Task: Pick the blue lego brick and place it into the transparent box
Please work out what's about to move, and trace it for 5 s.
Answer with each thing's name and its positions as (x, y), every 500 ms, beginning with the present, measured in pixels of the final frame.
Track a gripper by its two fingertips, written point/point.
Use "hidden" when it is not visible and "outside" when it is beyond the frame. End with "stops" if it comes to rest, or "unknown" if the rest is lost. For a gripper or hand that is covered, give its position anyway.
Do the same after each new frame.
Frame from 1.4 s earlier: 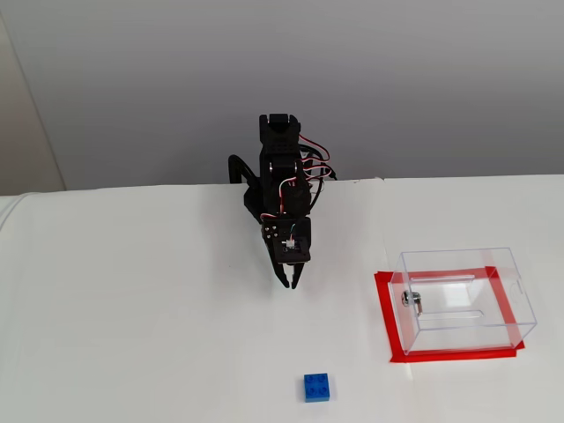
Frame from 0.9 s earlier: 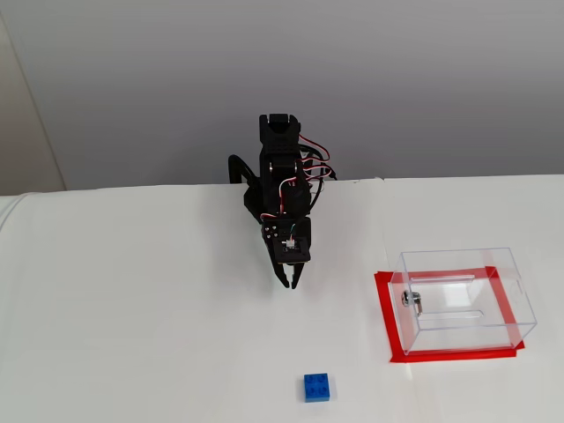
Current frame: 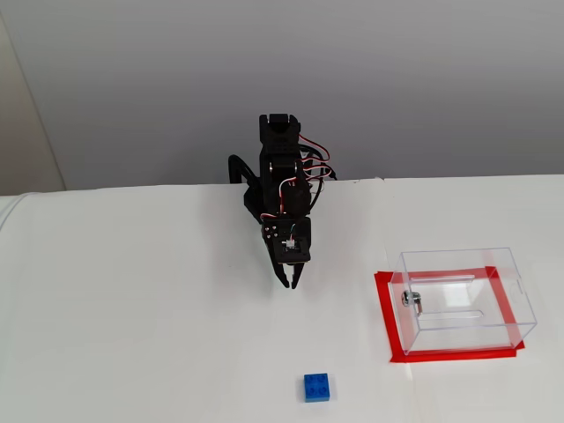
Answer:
black robot gripper: (287, 286)/(293, 287) (287, 286)/(293, 287) (287, 286)/(293, 287) (287, 286)/(293, 287) (287, 286)/(293, 287) (287, 286)/(293, 287) (290, 286)/(296, 287) (295, 286)/(302, 287) (301, 286)/(307, 286) (307, 288)/(314, 289) (313, 291)/(320, 291)

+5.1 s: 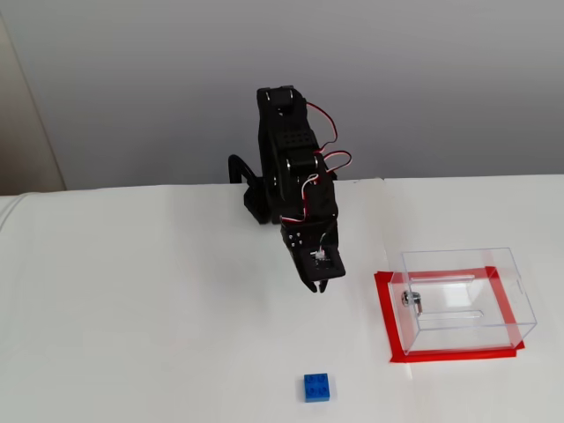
blue lego brick: (316, 388) (316, 388) (316, 388) (316, 388) (316, 388) (316, 388) (319, 388) (325, 388) (340, 378) (355, 339) (412, 307)
black robot gripper: (315, 292)/(322, 292) (297, 319)/(319, 318) (279, 345)/(316, 344) (282, 362)/(321, 360) (289, 377)/(328, 374) (293, 387)/(332, 385) (298, 391)/(334, 388) (308, 391)/(338, 388) (323, 382)/(353, 376) (337, 346)/(370, 337) (396, 316)/(424, 301)

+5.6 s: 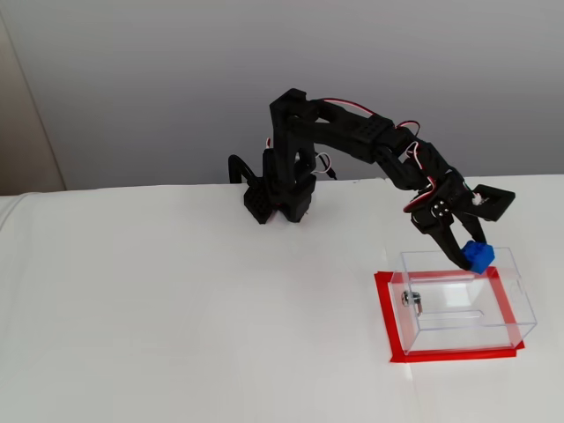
blue lego brick: (478, 256) (474, 257) (474, 266) (475, 305) (476, 300) (477, 296) stops
black robot gripper: (466, 269)/(485, 250) (464, 269)/(480, 250) (463, 270)/(480, 249) (456, 274)/(476, 249) (441, 271)/(457, 254) (426, 269)/(438, 259) (392, 265)/(402, 261) (330, 261)/(341, 259) (306, 271)/(316, 270) (293, 287)/(302, 287) (285, 289)/(295, 289)

